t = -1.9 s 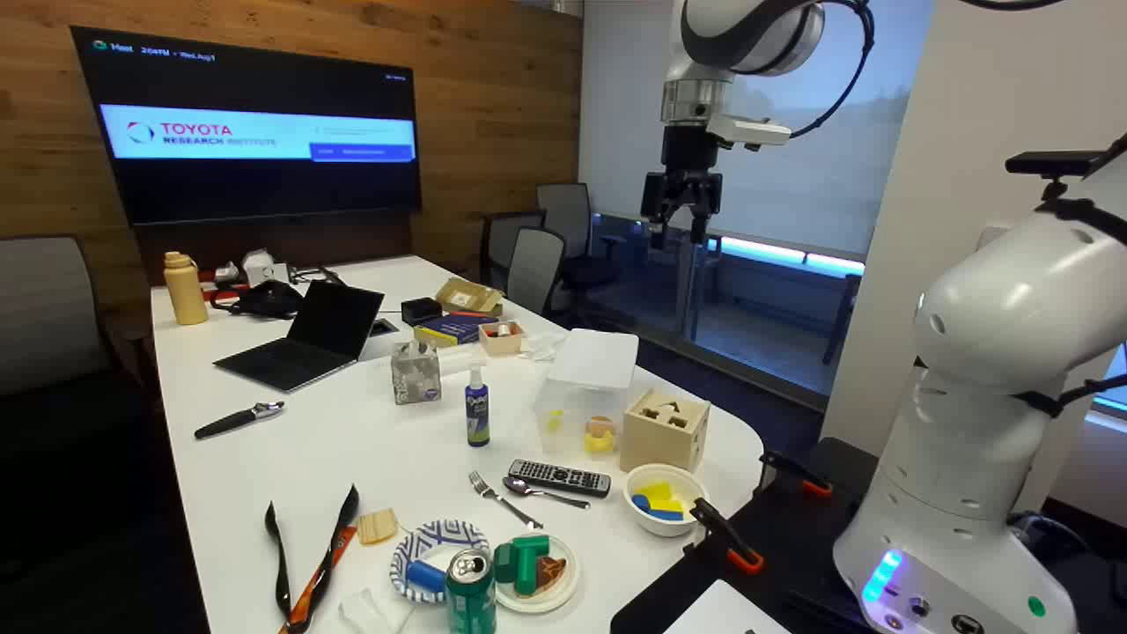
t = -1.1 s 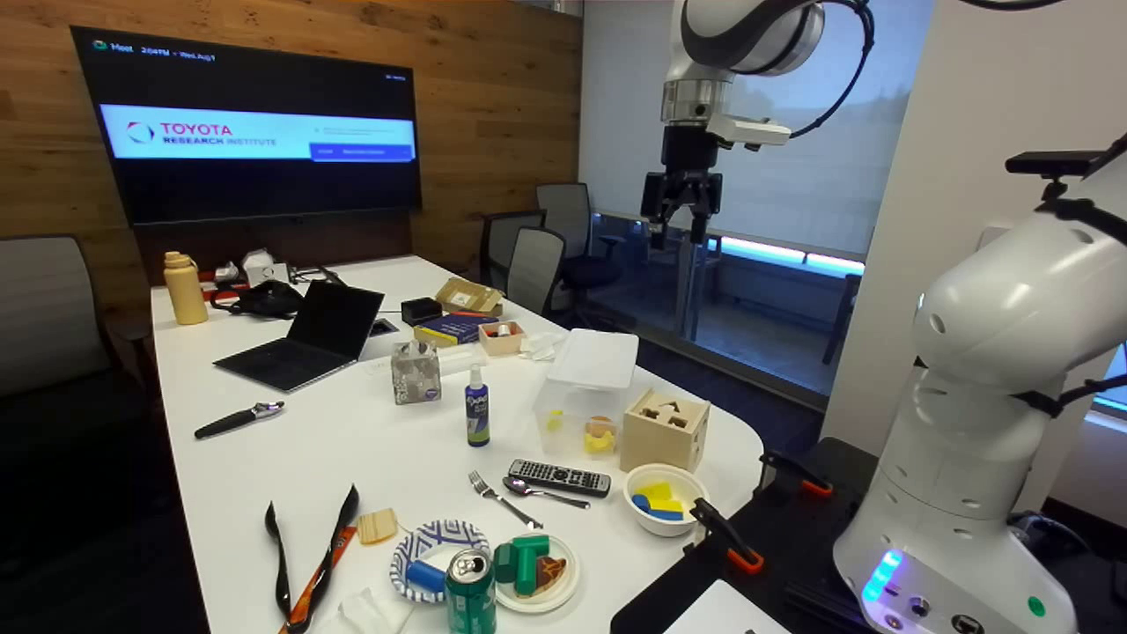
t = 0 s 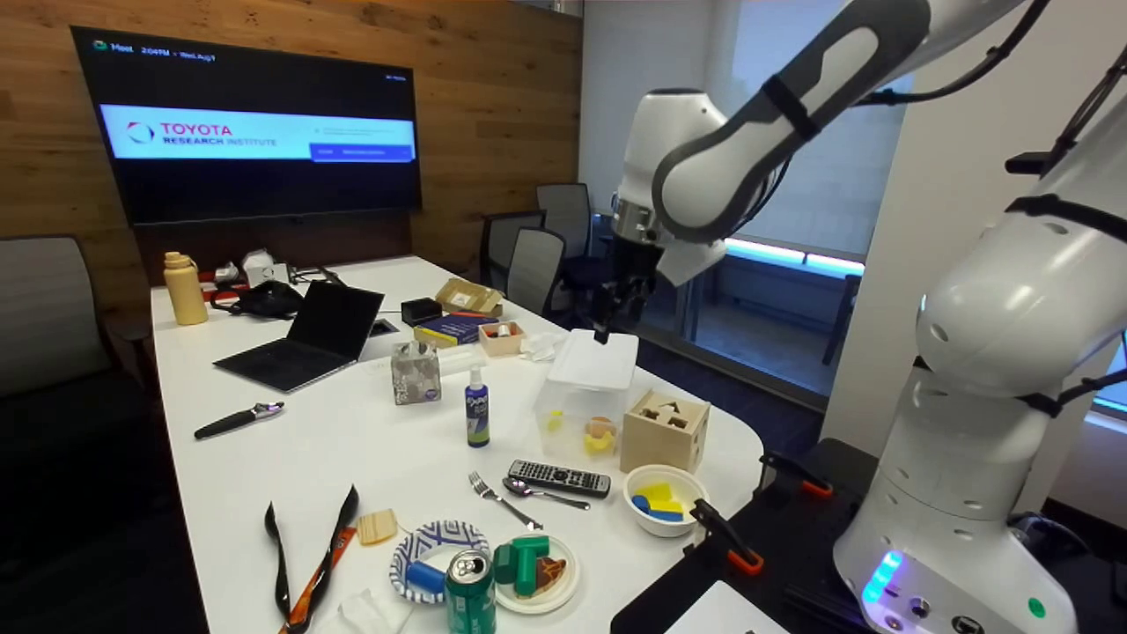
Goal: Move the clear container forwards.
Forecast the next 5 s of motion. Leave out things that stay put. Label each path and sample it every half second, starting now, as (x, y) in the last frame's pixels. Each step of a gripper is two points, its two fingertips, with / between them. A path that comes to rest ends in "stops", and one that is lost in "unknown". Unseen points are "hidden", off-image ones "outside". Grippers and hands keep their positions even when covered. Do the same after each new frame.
gripper: (630, 318)/(600, 339) (618, 340)/(590, 371) (627, 371)/(600, 403) (635, 372)/(604, 399) (632, 366)/(602, 395) (606, 359)/(581, 393) (592, 401)/(571, 436) (574, 398)/(549, 427) (578, 365)/(551, 392) (592, 363)/(568, 393) (598, 370)/(574, 398)

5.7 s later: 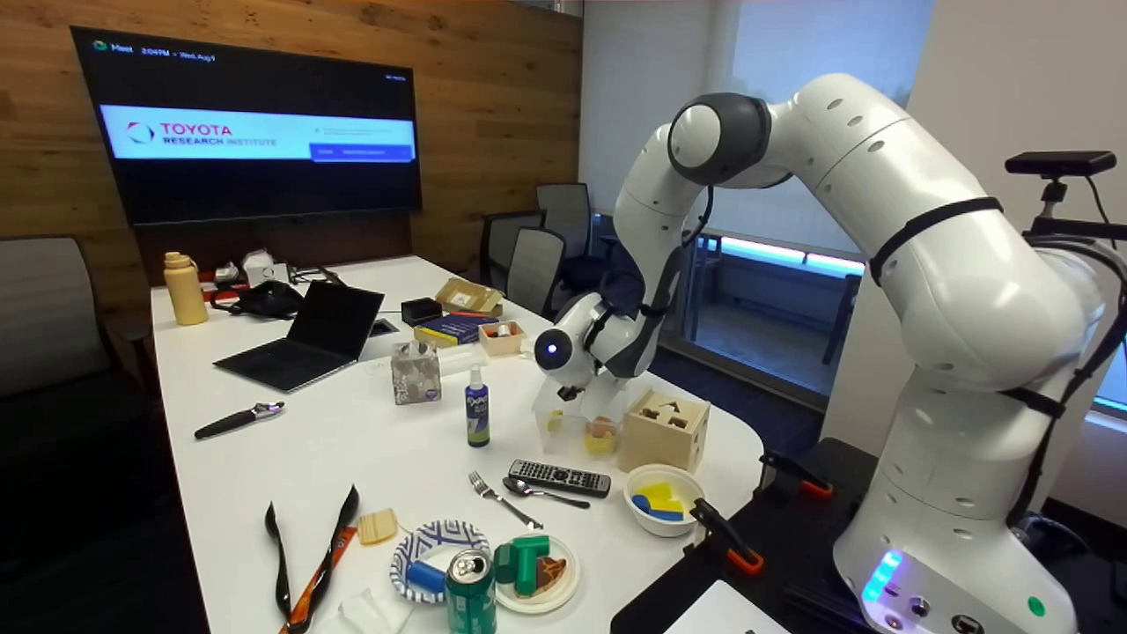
clear plastic container: (586, 394) (579, 393) (579, 393) (576, 395) (571, 399) (566, 404) (561, 410) stops
gripper: (593, 376)/(582, 389) (598, 366)/(597, 367) (608, 359)/(607, 360) (596, 374)/(595, 375) (594, 382)/(594, 383) (593, 392)/(592, 394) (577, 398)/(577, 400) (572, 397)/(571, 399) (567, 405)/(563, 416) (563, 415)/(546, 448) (566, 420)/(543, 457)

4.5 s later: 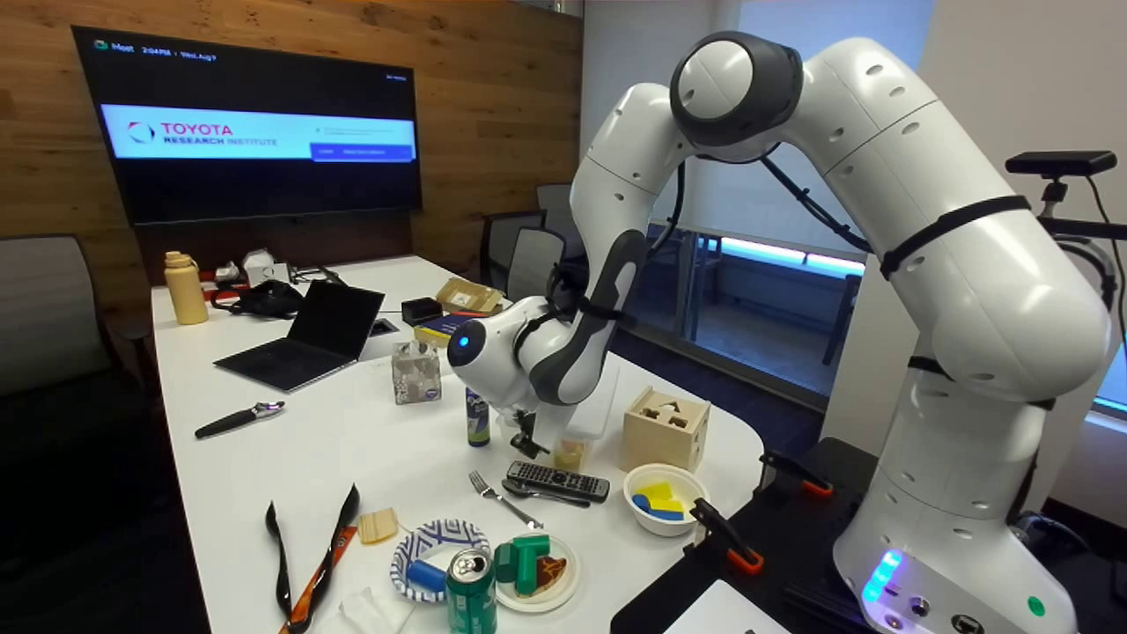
gripper: (563, 416)/(546, 450) (566, 420)/(543, 457) (585, 386)/(561, 419) (617, 375)/(595, 408) (635, 371)/(615, 405) (640, 381)/(622, 416) (636, 380)/(617, 415) (629, 387)/(608, 421) (627, 388)/(605, 421) (626, 375)/(603, 406) (600, 383)/(576, 413)

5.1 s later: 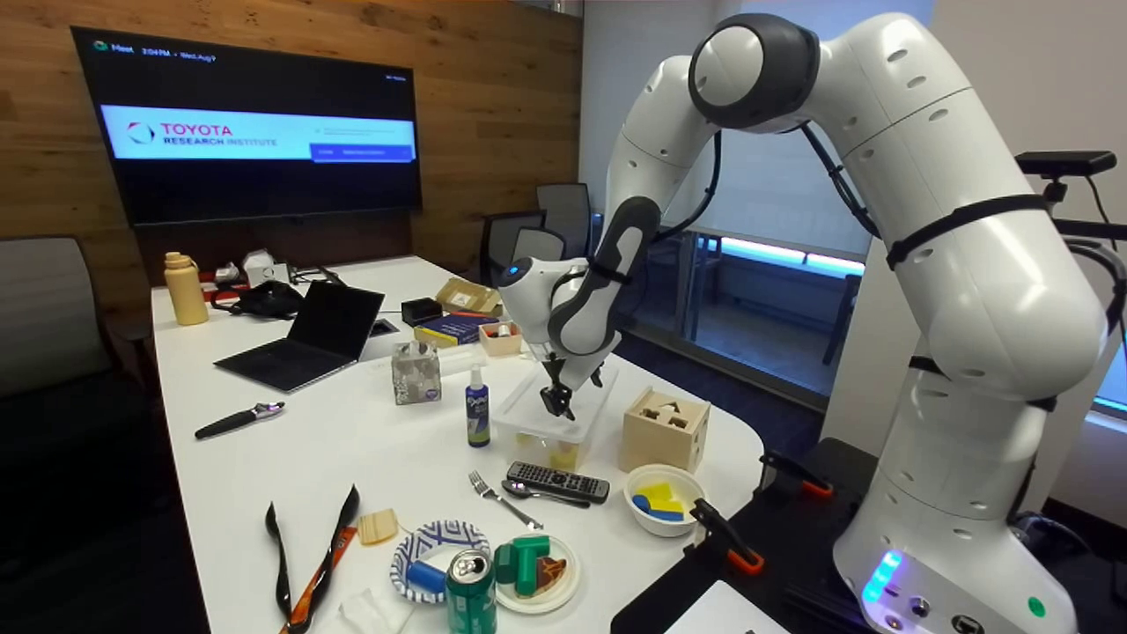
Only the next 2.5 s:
gripper: (596, 386)/(571, 416) (572, 394)/(545, 422) (576, 405)/(549, 433) (580, 415)/(553, 443) stops

